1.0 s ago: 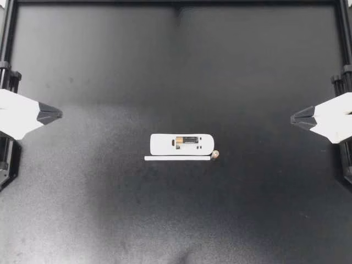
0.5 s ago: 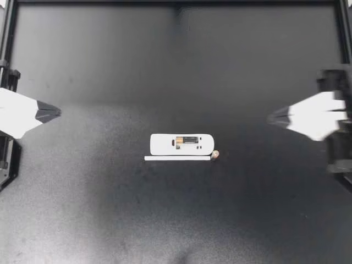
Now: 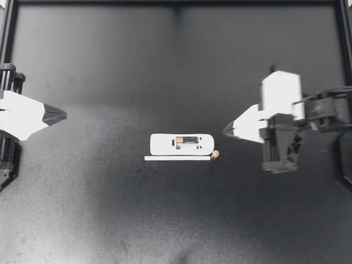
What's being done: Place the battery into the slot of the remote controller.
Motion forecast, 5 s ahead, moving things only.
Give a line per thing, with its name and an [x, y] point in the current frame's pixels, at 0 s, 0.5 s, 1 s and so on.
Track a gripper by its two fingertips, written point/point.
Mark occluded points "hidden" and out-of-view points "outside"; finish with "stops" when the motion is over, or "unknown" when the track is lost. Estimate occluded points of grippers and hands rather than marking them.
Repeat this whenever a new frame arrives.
black and copper battery: [215, 155] [215, 155] [215, 155] hidden hidden hidden [198, 142] [197, 142] [195, 144] [192, 144] [189, 145]
robot's left gripper: [55, 115]/[55, 115] [56, 116]/[56, 116] [57, 117]/[57, 117] [57, 118]/[57, 118] [58, 118]/[58, 118] [94, 126]/[94, 126] [137, 134]/[137, 134] [153, 140]/[153, 140] [155, 142]/[155, 142] stops
robot's right gripper: [229, 130]/[229, 129] [218, 157]/[219, 125] [215, 162]/[216, 132] [215, 164]/[216, 136] [215, 158]/[215, 146] [208, 150]/[208, 140] [207, 142]/[208, 132] [204, 144]/[205, 135] [201, 146]/[202, 137] [199, 145]/[200, 137] [198, 147]/[199, 138]

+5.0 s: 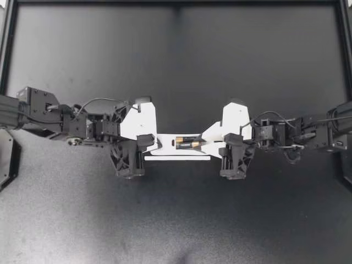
robot's left gripper: [154, 142]/[154, 142] [154, 142]/[154, 142] [154, 142]/[154, 142] [155, 143]/[155, 143] [155, 143]/[155, 143] [155, 143]/[155, 143] [155, 143]/[155, 143] [175, 138]/[175, 138] [183, 140]/[183, 140] [182, 139]/[182, 139] [165, 132]/[165, 132]
robot's right gripper: [198, 147]/[199, 138] [195, 153]/[198, 127] [206, 134]/[211, 129] [211, 139]/[212, 139] [203, 140]/[204, 140] [199, 141]/[200, 141] [205, 143]/[206, 142] [215, 136]/[216, 136] [217, 136]/[218, 135] [217, 136]/[218, 135] [208, 131]/[209, 129]

